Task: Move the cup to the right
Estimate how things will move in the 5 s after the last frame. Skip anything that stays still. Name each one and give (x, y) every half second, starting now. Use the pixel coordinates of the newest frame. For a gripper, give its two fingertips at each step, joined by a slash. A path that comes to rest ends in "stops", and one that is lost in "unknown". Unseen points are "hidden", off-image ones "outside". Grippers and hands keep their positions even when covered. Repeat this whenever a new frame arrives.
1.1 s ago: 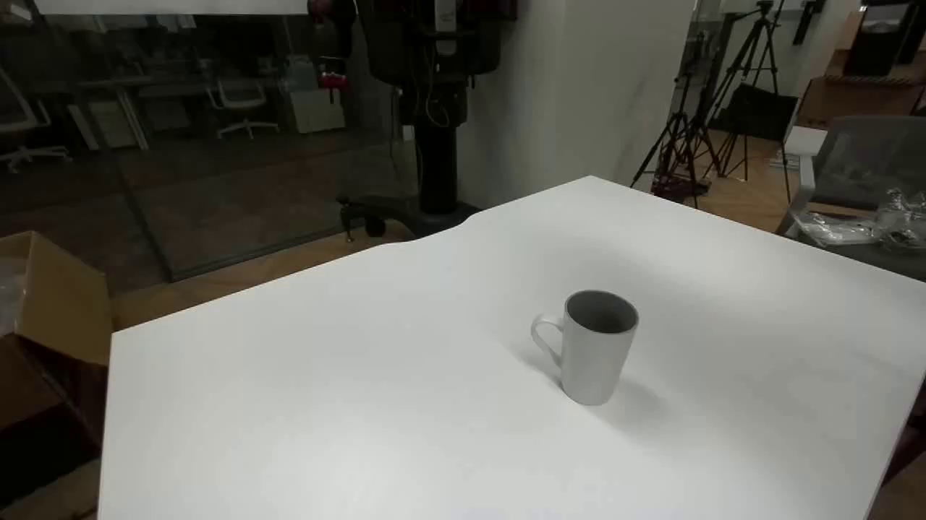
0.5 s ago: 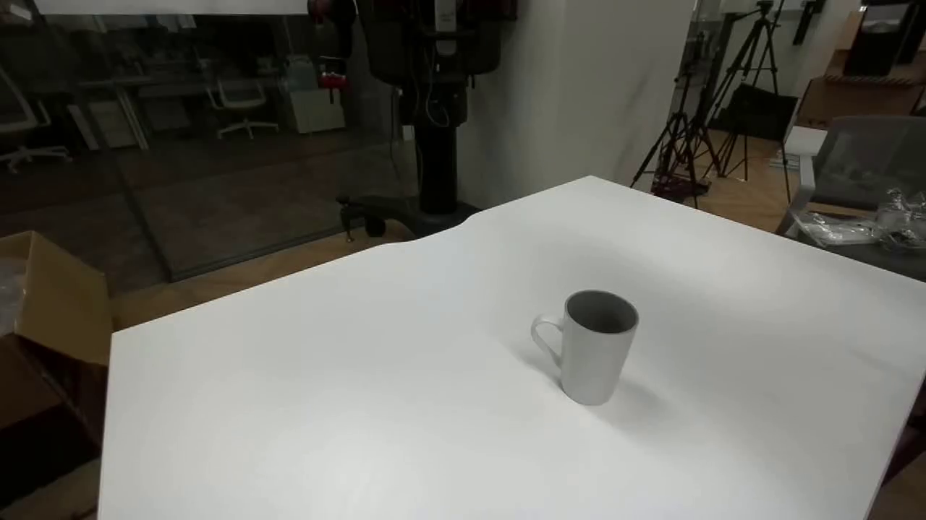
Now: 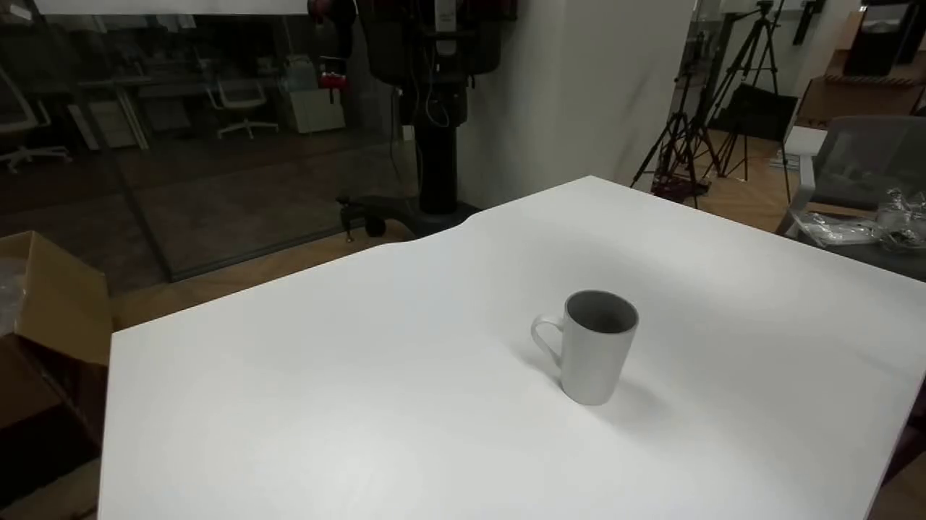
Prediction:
gripper: (891, 59)/(867, 70) (848, 53)/(815, 63) (729, 122)/(686, 135) (664, 207)/(630, 235) (660, 215)/(629, 247) (661, 257)/(635, 296) (644, 266)/(619, 306) (627, 258)/(600, 298) (610, 278)/(582, 317) (626, 300)/(597, 336) (627, 314)/(613, 331)

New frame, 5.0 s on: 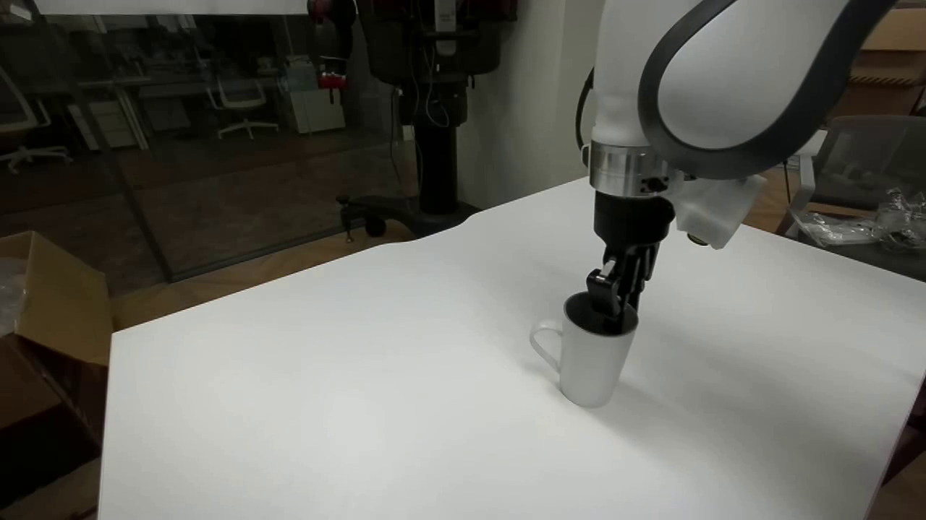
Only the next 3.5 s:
white mug: (590, 348) (604, 356) (586, 324) (566, 288) (569, 264) stops
gripper: (627, 314)/(613, 331) (625, 320)/(622, 324) (621, 319)/(617, 322) (596, 268)/(591, 269) (605, 247)/(599, 248) (600, 252)/(595, 252) (598, 252)/(592, 252) (603, 242)/(575, 239)

